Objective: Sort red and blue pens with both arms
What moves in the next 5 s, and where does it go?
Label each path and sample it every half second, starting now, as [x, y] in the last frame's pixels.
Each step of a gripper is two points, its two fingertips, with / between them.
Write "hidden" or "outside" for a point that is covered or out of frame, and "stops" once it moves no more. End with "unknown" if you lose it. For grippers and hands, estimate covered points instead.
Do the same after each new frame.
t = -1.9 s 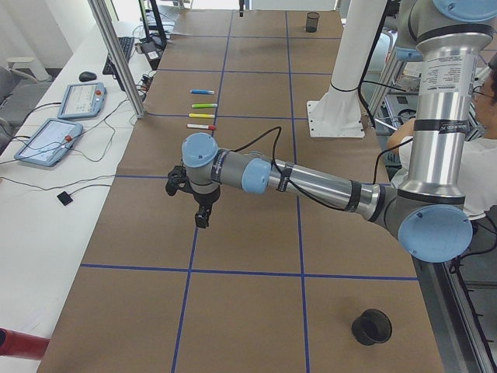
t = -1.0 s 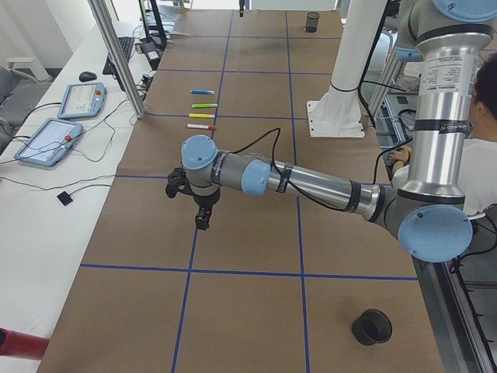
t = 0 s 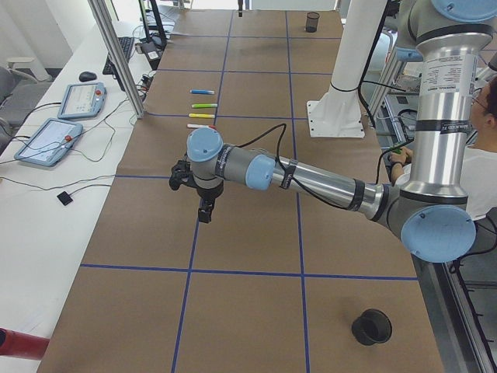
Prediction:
robot's left gripper: [208, 220]/[216, 196] [207, 214]/[214, 190] [208, 208]/[216, 186] [206, 188]/[214, 167] [199, 161]/[207, 144] [192, 141]/[200, 127] [188, 132]/[195, 120] [186, 130]/[192, 120] [189, 129]/[192, 122] stops

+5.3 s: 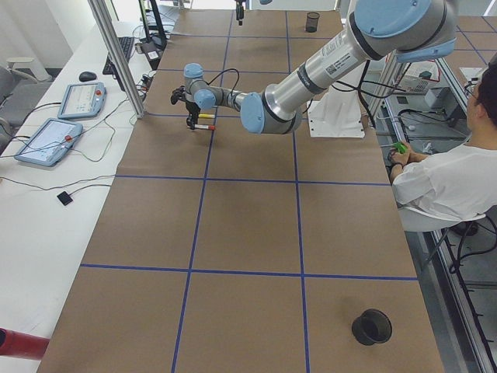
white pen with red cap: [201, 127] [200, 125] [200, 123] [199, 120] [202, 136] [206, 151] [222, 184] [250, 234] [281, 273] [318, 290] [344, 307]
robot's left gripper: [192, 130]/[195, 124] [193, 129]/[194, 126] [191, 122]/[192, 120] [191, 121]/[192, 119] [187, 128]/[188, 125] [187, 143]/[188, 140] [212, 189]/[212, 185] [241, 240]/[240, 235] [282, 285]/[280, 279] [324, 298]/[322, 292] [337, 308]/[335, 302]

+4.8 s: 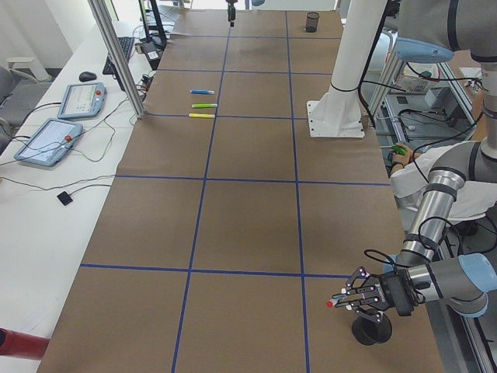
white pen with red cap: [341, 300] [349, 316] [356, 325] [361, 330] [366, 333] [369, 333] [372, 333] [371, 331] [371, 331] [372, 331] hidden
robot's left gripper: [334, 304]/[332, 298] [344, 321]/[341, 315] [354, 333]/[351, 327] [360, 338]/[357, 332] [364, 343]/[360, 337] [369, 346]/[365, 341] [373, 339]/[369, 334] [374, 339]/[369, 333] [382, 345]/[364, 323] [379, 358]/[355, 325] [331, 367]/[312, 328]
robot's right gripper: [232, 29]/[230, 24] [232, 29]/[230, 24] [232, 29]/[230, 24] [232, 29]/[229, 24] [230, 28]/[228, 24] [230, 29]/[228, 24] [230, 29]/[228, 25] [230, 30]/[229, 26] [230, 30]/[229, 26] [230, 32]/[228, 27] [222, 43]/[223, 37]

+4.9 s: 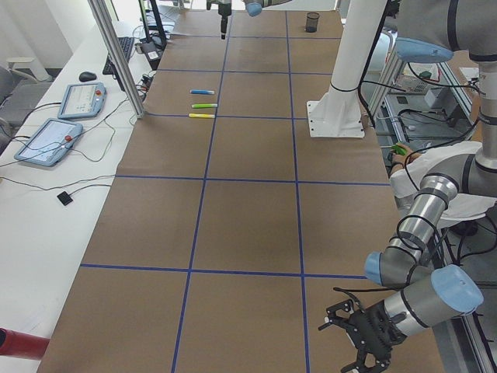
blue pen: [203, 92] [203, 92] [203, 92] [203, 92] [203, 92] [202, 91] [199, 84] [209, 63] [226, 38] [243, 17] [263, 6]
robot's left gripper: [341, 369]/[320, 330] [247, 332]/[243, 293] [187, 285]/[193, 253] [168, 274]/[175, 244] [167, 274]/[175, 243] [168, 274]/[175, 243] [168, 274]/[175, 243] [167, 269]/[174, 239] [165, 270]/[172, 240] [163, 269]/[170, 240] [161, 265]/[168, 236]
robot's right gripper: [223, 41]/[224, 36] [209, 60]/[213, 53] [198, 76]/[202, 68] [197, 91]/[200, 82] [199, 96]/[203, 89] [201, 95]/[202, 93] [197, 90]/[198, 89] [204, 67]/[205, 66] [226, 41]/[227, 40] [240, 21]/[241, 20] [260, 7]/[260, 6]

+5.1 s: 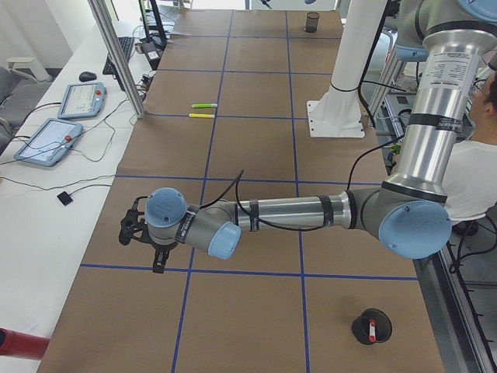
blue pen: [266, 4] [281, 3] [297, 2] [304, 6] [307, 8] [307, 10] [309, 15] [311, 20] stops
robot's left gripper: [161, 265]/[168, 236] [161, 264]/[168, 236] [161, 264]/[168, 235] [161, 264]/[168, 235] [160, 262]/[168, 234] [160, 262]/[168, 233] [160, 262]/[168, 233] [159, 260]/[166, 231] [158, 259]/[165, 230] [157, 256]/[164, 228] [154, 252]/[162, 225]
robot's right gripper: [262, 6]/[263, 5] [282, 3]/[282, 1] [294, 1]/[294, 0] [301, 5]/[301, 4] [303, 10]/[303, 9] [305, 13]/[305, 12] [307, 16]/[307, 15] [307, 18]/[308, 14] [300, 8]/[301, 2] outside outside

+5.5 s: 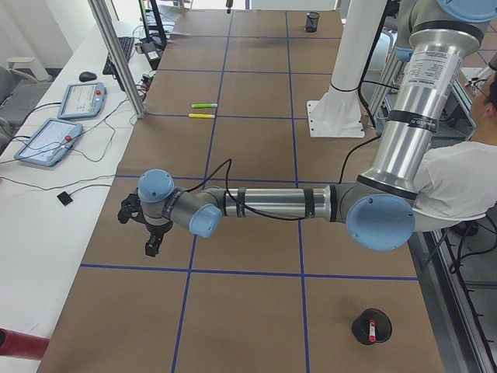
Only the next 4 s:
robot's left gripper: [155, 251]/[166, 227] [160, 265]/[171, 241] [174, 262]/[181, 237] [197, 262]/[205, 237] [204, 265]/[212, 239] [204, 268]/[213, 242] [202, 262]/[210, 236] [201, 262]/[210, 236] [200, 258]/[209, 232]
robot's right gripper: [229, 16]/[227, 10] [224, 28]/[222, 21] [226, 29]/[224, 23] [230, 26]/[229, 20] [234, 24]/[234, 18] [235, 23]/[234, 17] stops

